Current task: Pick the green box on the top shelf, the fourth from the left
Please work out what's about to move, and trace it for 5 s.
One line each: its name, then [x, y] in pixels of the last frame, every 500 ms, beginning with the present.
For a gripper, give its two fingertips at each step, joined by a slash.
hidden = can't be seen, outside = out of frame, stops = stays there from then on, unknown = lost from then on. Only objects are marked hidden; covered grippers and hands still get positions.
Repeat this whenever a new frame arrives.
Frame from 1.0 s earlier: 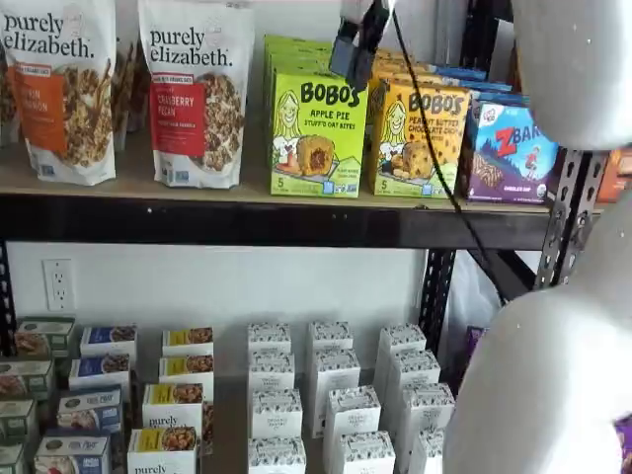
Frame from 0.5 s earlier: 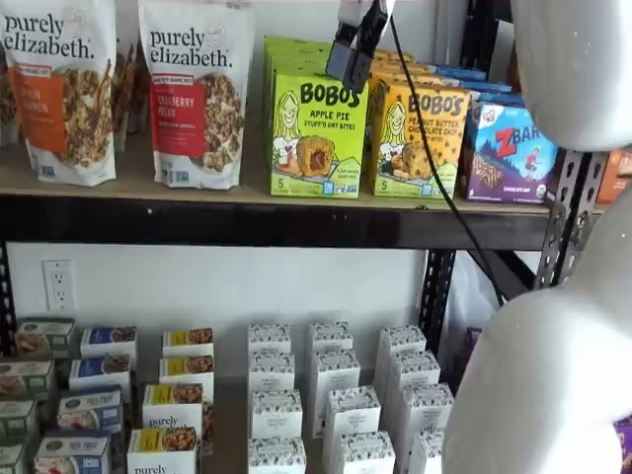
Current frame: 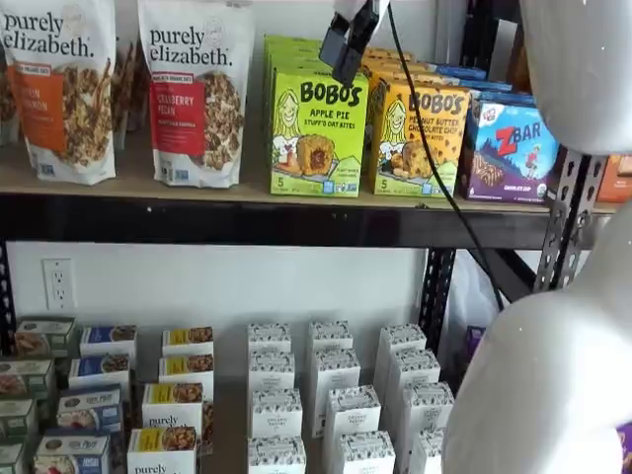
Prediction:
robot gripper with black fingers: [343, 82]/[326, 61] [338, 82]/[324, 58] [341, 89]/[328, 65] [350, 105]/[336, 76] [353, 115]/[339, 85] [350, 121]/[337, 91] [347, 126]/[335, 96] [344, 125]/[336, 102] [341, 124]/[337, 107] stops

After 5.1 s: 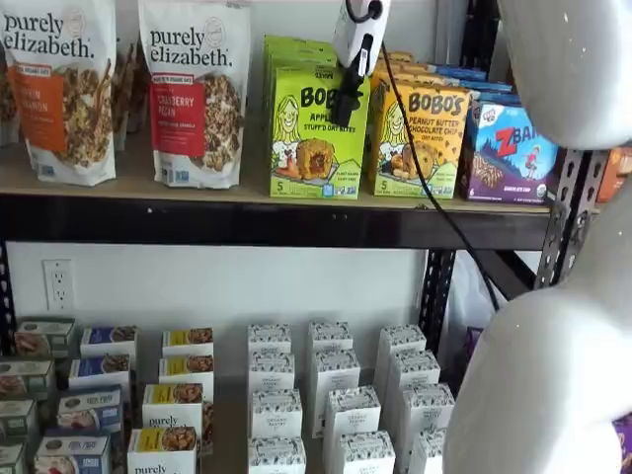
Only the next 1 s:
green Bobo's apple pie box: [318, 133] [327, 130] [336, 126]
robot gripper with black fingers: [339, 124]/[335, 108] [349, 119]/[344, 103] [358, 115]/[353, 99]

